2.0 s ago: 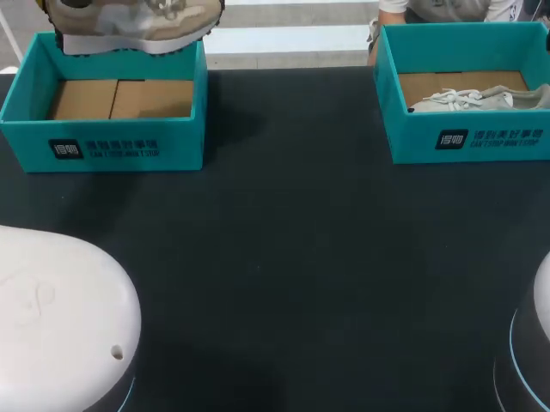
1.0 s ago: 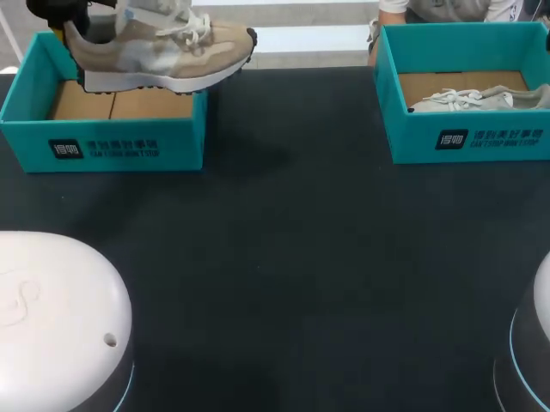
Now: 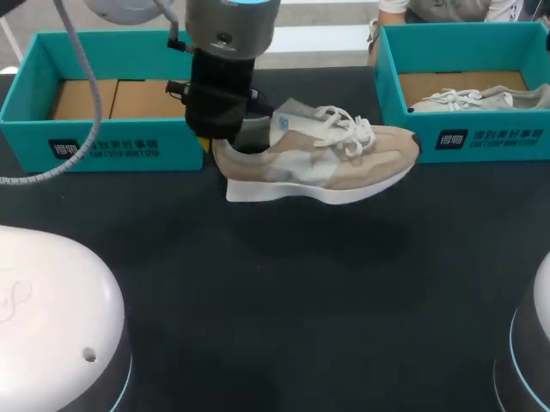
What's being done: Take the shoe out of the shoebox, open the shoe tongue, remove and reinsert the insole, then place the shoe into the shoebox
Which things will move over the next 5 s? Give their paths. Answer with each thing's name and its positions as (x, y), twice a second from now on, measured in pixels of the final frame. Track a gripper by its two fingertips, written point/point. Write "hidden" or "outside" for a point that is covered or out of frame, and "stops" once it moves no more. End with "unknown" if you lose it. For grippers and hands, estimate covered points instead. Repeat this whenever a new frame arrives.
beige sneaker with white laces: (311, 159) (311, 159) (323, 197) (331, 221) (326, 243) (320, 252) stops
black insole with white logo: (314, 161) (314, 161) (325, 197) (333, 222) (327, 245) (323, 253) stops
robot's left gripper: (215, 152)/(208, 150) (217, 154)/(209, 153) (234, 190)/(227, 189) (251, 219)/(245, 218) (249, 239)/(243, 238) (240, 249)/(234, 247) (252, 249)/(228, 244) (261, 208)/(212, 214) (242, 196)/(196, 216) (207, 194)/(169, 224) (189, 194)/(163, 233)

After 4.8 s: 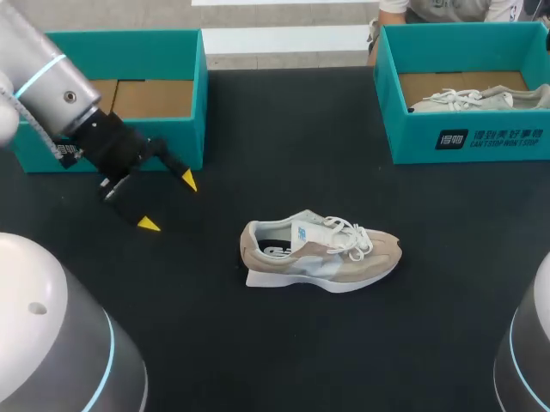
robot's left gripper: (192, 196)/(160, 232) (181, 207)/(162, 247) (181, 224)/(175, 264) (191, 235)/(190, 275) (195, 235)/(194, 275) (229, 234)/(229, 274) (236, 233)/(236, 273) (251, 237)/(251, 277) (265, 236)/(266, 276) (261, 238)/(265, 273) (256, 238)/(261, 272)

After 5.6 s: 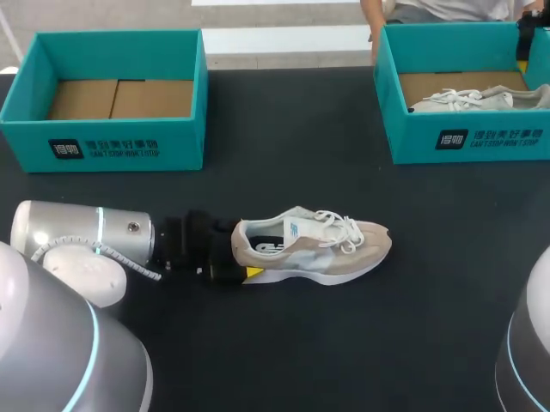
robot's right gripper: (524, 76)/outside (480, 106)/(531, 109) (472, 111)/(522, 116) (392, 158)/(440, 165) (391, 158)/(439, 165) (339, 199)/(390, 202) (304, 217)/(354, 219) (286, 224)/(335, 222) (275, 236)/(322, 231) (291, 242)/(335, 234) (312, 240)/(332, 235)

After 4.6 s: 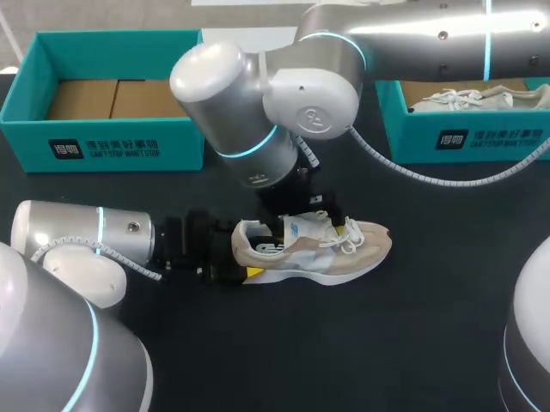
robot's right gripper: (294, 244)/(337, 236) (316, 237)/(330, 233) (339, 229)/(340, 228) (364, 224)/(365, 224) (369, 238)/(388, 235) (346, 221)/(390, 216) (323, 177)/(371, 172) (277, 174)/(302, 172) (271, 188)/(271, 188) (271, 186)/(271, 186) (282, 207)/(282, 207)

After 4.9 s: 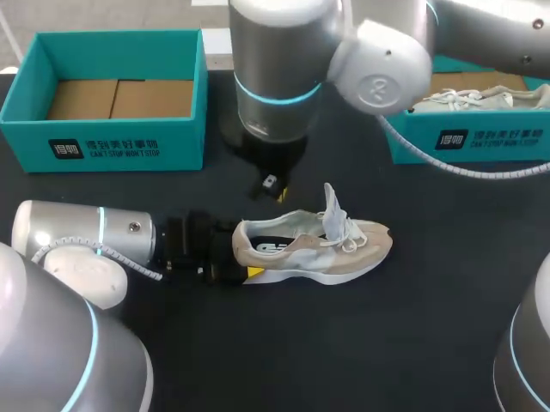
black insole with white logo: (313, 251) (313, 251) (313, 251) (313, 251) (313, 251) (313, 251) (313, 251) (313, 251) (310, 242) (302, 231) (283, 224)
robot's right gripper: (276, 200)/(276, 200) (294, 220)/(294, 220) (288, 221)/(288, 221) (291, 235)/(291, 235) (294, 247)/(294, 247) (295, 245)/(296, 240) (295, 259)/(298, 242) (298, 257)/(298, 256) (308, 231)/(308, 231) (294, 218)/(294, 217) (275, 209)/(275, 209)

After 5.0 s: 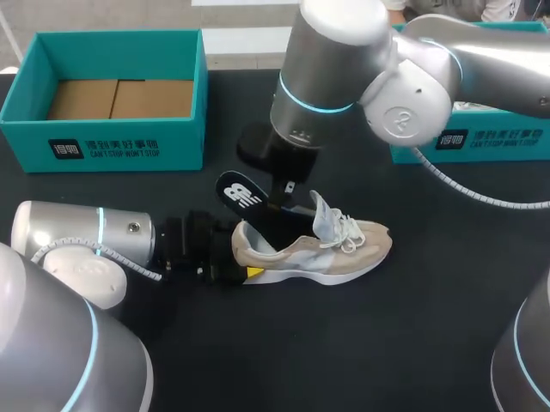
black insole with white logo: (283, 224) (280, 225) (280, 225) (280, 225) (277, 221) (264, 200) (252, 184) (258, 165) (274, 141) (290, 116) (303, 92)
robot's right gripper: (275, 209)/(275, 209) (271, 221)/(280, 205) (268, 216)/(280, 199) (263, 216)/(270, 205) (255, 224)/(259, 218) (241, 196)/(241, 195) (223, 168)/(224, 167) (221, 138)/(222, 138) (252, 93)/(252, 94) (273, 82)/(273, 82) (285, 60)/(285, 60)

